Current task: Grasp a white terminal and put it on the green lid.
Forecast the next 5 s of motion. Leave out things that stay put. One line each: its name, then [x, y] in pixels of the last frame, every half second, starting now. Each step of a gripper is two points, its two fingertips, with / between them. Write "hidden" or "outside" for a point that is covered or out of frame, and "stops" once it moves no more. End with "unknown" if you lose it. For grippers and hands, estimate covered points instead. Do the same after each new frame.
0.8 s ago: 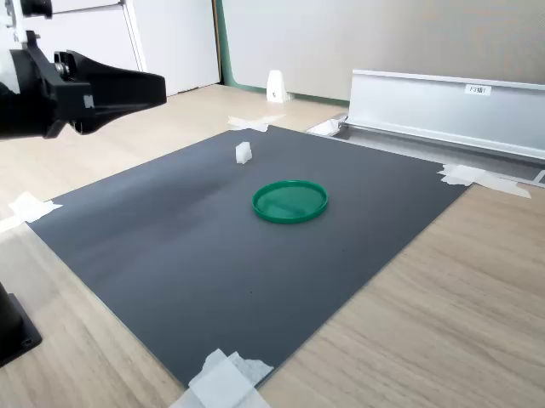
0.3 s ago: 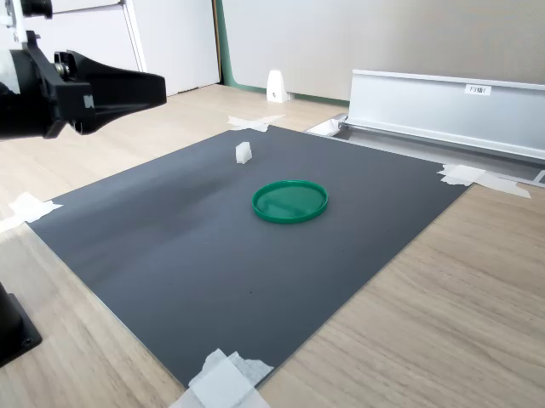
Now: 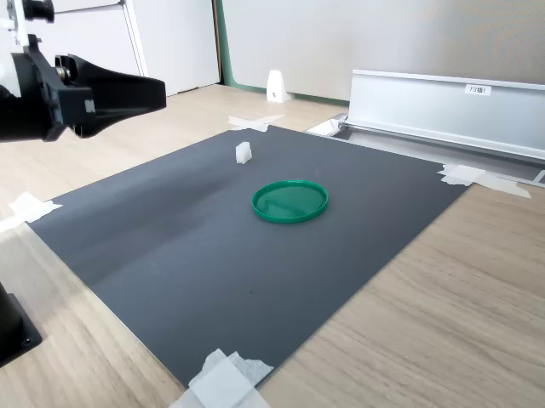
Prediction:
black gripper: [162, 93]/[165, 95] [162, 93]/[165, 95] [159, 70]/[164, 72] [176, 69]/[181, 71] [223, 77]/[228, 79] [262, 99]/[271, 100] [227, 89]/[266, 97] [218, 118]/[257, 125] [219, 140]/[256, 147] [228, 152]/[254, 158] [239, 158]/[251, 161]

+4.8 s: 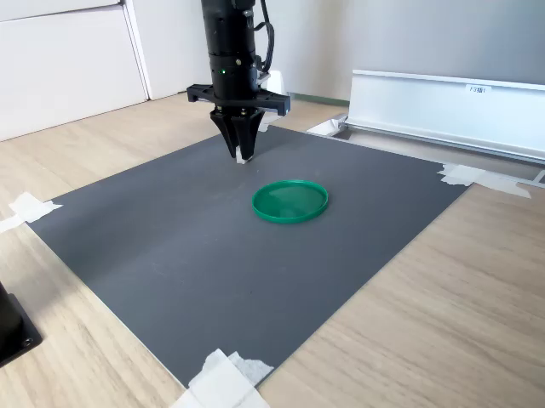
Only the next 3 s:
white terminal: [244, 153] [253, 159] [263, 167] [281, 184] [284, 188] stops
black gripper: [236, 156]/[248, 158] [243, 162]/[257, 164] [253, 170]/[268, 173] [270, 186]/[285, 190] [267, 188]/[298, 198] [255, 128]/[280, 136] [243, 54]/[253, 58]

